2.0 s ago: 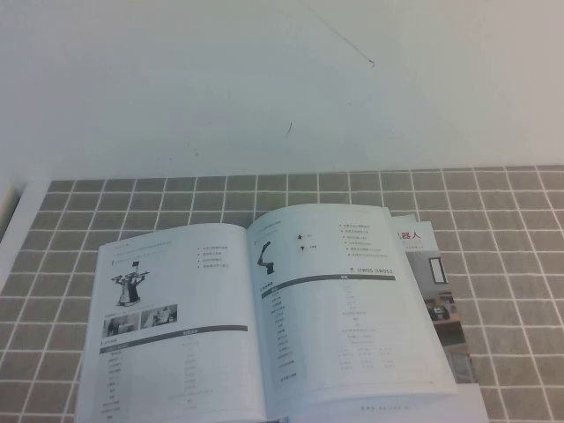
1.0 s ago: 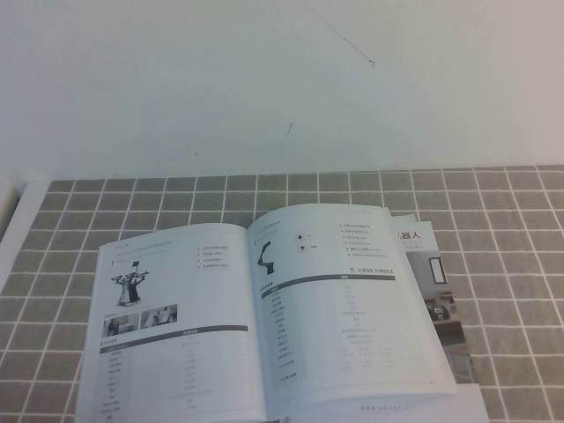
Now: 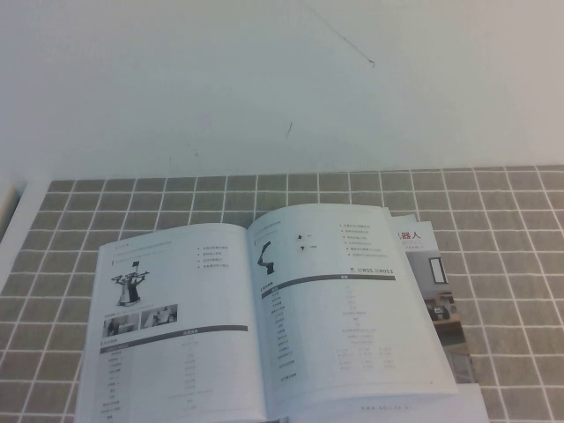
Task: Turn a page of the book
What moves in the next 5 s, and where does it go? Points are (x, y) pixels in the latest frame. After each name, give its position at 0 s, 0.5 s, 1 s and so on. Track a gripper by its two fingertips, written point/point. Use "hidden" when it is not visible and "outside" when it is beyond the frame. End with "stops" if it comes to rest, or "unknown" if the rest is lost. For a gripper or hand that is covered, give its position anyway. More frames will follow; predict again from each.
robot's left gripper: outside outside outside (123, 323)/(123, 323) (189, 321)/(189, 321) (160, 297)/(160, 297) (213, 305)/(213, 305) (219, 302)/(219, 302) (224, 298)/(224, 298) (201, 315)/(201, 315) (175, 314)/(175, 314)
robot's right gripper: outside outside outside (560, 271)/(560, 271) (367, 309)/(367, 309) (399, 314)/(399, 314) (407, 346)/(407, 346) (429, 379)/(429, 379) (431, 313)/(431, 313) (401, 251)/(401, 251) (395, 250)/(395, 250)

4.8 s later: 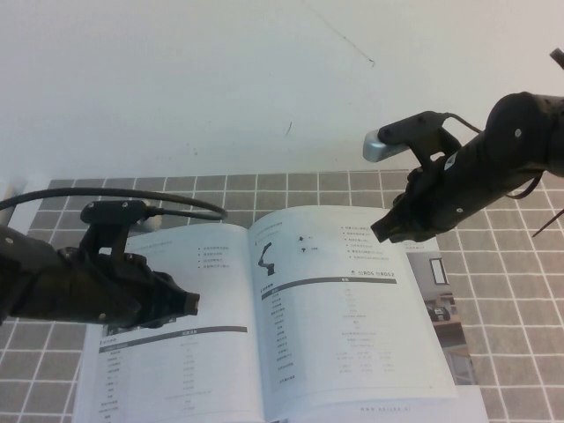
book page: (343, 310) (343, 310) (341, 310) (340, 310) (338, 310) (338, 310) (330, 308) (327, 307) (331, 309) (336, 310) (333, 303)
robot's left gripper: (193, 304)/(193, 304) (176, 326)/(176, 326) (170, 316)/(170, 316) (172, 338)/(172, 338) (172, 337)/(172, 337) stops
robot's right gripper: (392, 234)/(392, 234) (410, 329)/(428, 319) (396, 323)/(420, 312) (383, 319)/(408, 310) (377, 314)/(402, 307) (384, 298)/(410, 289) (376, 315)/(401, 309) (345, 297)/(369, 294) (377, 288)/(403, 281) (386, 304)/(412, 299) (355, 303)/(379, 300)

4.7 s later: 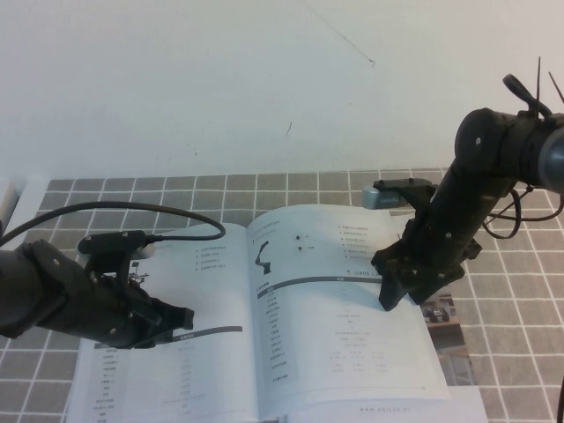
book page: (337, 310) (330, 298) (323, 286) (316, 273) (297, 270) (279, 267) (281, 267) (283, 268) (283, 270) (274, 271) (253, 269)
robot's left gripper: (172, 333)/(172, 333) (172, 333)/(172, 333) (172, 333)/(172, 333) (172, 333)/(172, 333) (172, 333)/(172, 333) (184, 324)/(184, 324) (189, 324)/(189, 324) (188, 319)/(188, 319) (189, 316)/(189, 316) (189, 316)/(189, 316) (198, 304)/(198, 304)
robot's right gripper: (384, 308)/(410, 303) (342, 288)/(364, 287) (336, 270)/(358, 269) (338, 233)/(359, 231) (329, 217)/(351, 215) (266, 217)/(285, 216) (261, 219)/(280, 218) (272, 181)/(294, 177) (264, 189)/(287, 183) (274, 174)/(298, 168) (233, 173)/(256, 172)

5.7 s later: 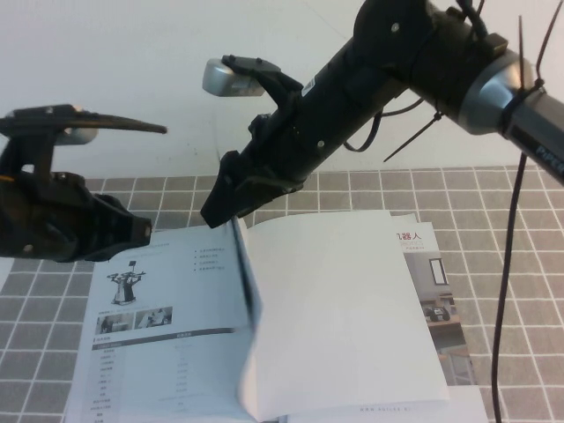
book page: (241, 278) (222, 286) (219, 286) (191, 285) (178, 299) (170, 317) (167, 324) stops
robot's left gripper: (148, 232)/(148, 232) (199, 245)/(199, 245) (276, 318)/(276, 318) (262, 322)/(262, 322) (208, 315)/(208, 315) (224, 358)/(224, 358) (229, 373)/(229, 373) (170, 264)/(170, 264) (79, 285)/(79, 285) (97, 294)/(97, 294) (114, 297)/(114, 297)
robot's right gripper: (209, 220)/(232, 212) (186, 233)/(207, 228) (188, 234)/(209, 228) (216, 195)/(238, 184) (276, 240)/(295, 227) (331, 343)/(331, 343) (323, 339)/(324, 339) (431, 173)/(431, 173) outside outside outside

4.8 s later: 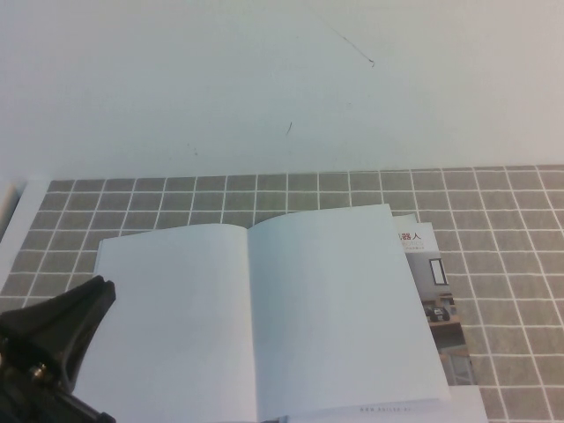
robot's left gripper: (109, 287)/(109, 287) (117, 321)/(117, 321) (57, 339)/(57, 339) outside outside outside outside outside outside outside outside

